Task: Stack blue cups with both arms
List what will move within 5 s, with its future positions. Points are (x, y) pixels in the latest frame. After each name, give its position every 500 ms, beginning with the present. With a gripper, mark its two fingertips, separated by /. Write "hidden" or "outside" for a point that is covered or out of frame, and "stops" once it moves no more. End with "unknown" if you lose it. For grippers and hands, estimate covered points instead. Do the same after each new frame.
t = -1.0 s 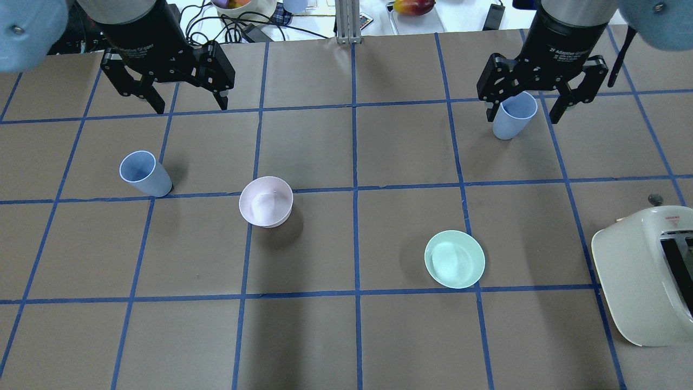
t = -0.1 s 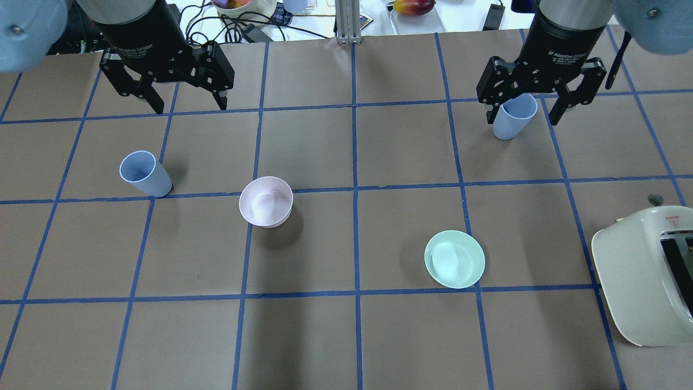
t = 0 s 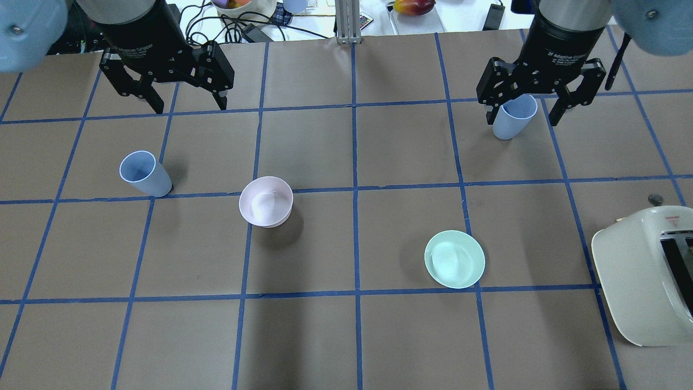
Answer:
blue cup: (146, 174) (146, 174) (146, 174) (146, 174) (146, 174) (156, 163) (210, 158) (289, 177) (353, 196) (351, 211) (351, 211)
blue cup: (514, 115) (514, 115) (514, 115) (514, 115) (514, 115) (514, 115) (514, 115) (514, 115) (515, 112) (515, 100) (476, 102)
robot's left gripper: (164, 109)/(222, 105) (160, 108)/(218, 105) (154, 105)/(204, 102) (138, 141)/(180, 138) (140, 173)/(174, 169) (161, 164)/(164, 163) (231, 121)/(233, 121) (337, 138)/(338, 137) (368, 192)/(370, 192) (362, 200)/(383, 191) (290, 145)/(334, 125)
robot's right gripper: (491, 121)/(548, 123) (490, 119)/(547, 121) (488, 111)/(545, 113) (500, 92)/(553, 94) (534, 79)/(580, 79) (526, 90)/(567, 90) (518, 103)/(557, 104) (522, 110)/(545, 111) (533, 109)/(535, 109) (533, 96)/(535, 96) (498, 98)/(499, 98)

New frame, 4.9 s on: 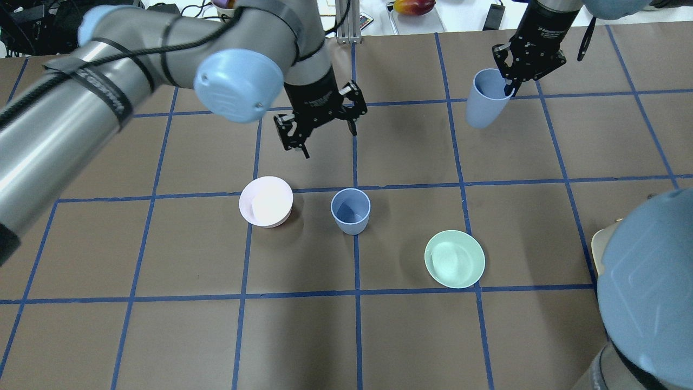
blue cup: (488, 97) (416, 126) (365, 155) (353, 176) (352, 184) (350, 188) (349, 194) (348, 201) stops
robot's left gripper: (306, 154)/(349, 133) (220, 124)/(275, 107) (196, 135)/(250, 125) (181, 142)/(239, 138) stops
robot's right gripper: (507, 95)/(508, 95) (434, 122)/(436, 122) (379, 152)/(381, 152) (372, 174)/(374, 175) (372, 181)/(374, 181) (370, 179)/(372, 179) (370, 181)/(372, 181) (362, 179)/(381, 182) (379, 140)/(426, 148) (460, 100)/(511, 102) (493, 105)/(550, 107)

